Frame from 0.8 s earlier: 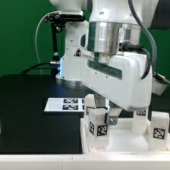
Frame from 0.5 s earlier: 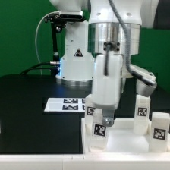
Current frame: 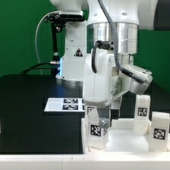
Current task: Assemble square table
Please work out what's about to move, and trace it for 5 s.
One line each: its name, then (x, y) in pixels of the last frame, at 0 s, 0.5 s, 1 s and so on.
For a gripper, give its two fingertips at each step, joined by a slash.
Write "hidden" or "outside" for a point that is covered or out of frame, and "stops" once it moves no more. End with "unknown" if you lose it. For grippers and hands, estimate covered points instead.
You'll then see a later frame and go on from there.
white table leg: (98, 129) (98, 129) (98, 130) (98, 130) (97, 130) (97, 130) (98, 131) (98, 131) (97, 131) (96, 131) (95, 131)
gripper: (113, 119)/(107, 125) (100, 116)/(113, 124) (87, 117)/(117, 124) (92, 118)/(110, 123) (96, 118)/(99, 123) (99, 119)/(95, 123) (93, 118)/(106, 127) (83, 118)/(112, 126) (86, 121)/(107, 125) (93, 121)/(102, 126) (95, 121)/(93, 126)

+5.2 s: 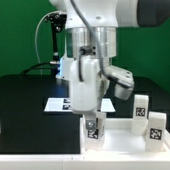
gripper: (95, 121)/(93, 126) (92, 118)/(111, 128) (77, 121)/(110, 127) (84, 122)/(99, 126) (89, 122)/(94, 127) (95, 122)/(90, 127) (93, 119)/(101, 130) (86, 119)/(108, 130) (82, 121)/(106, 127) (89, 121)/(98, 126) (93, 122)/(90, 128)

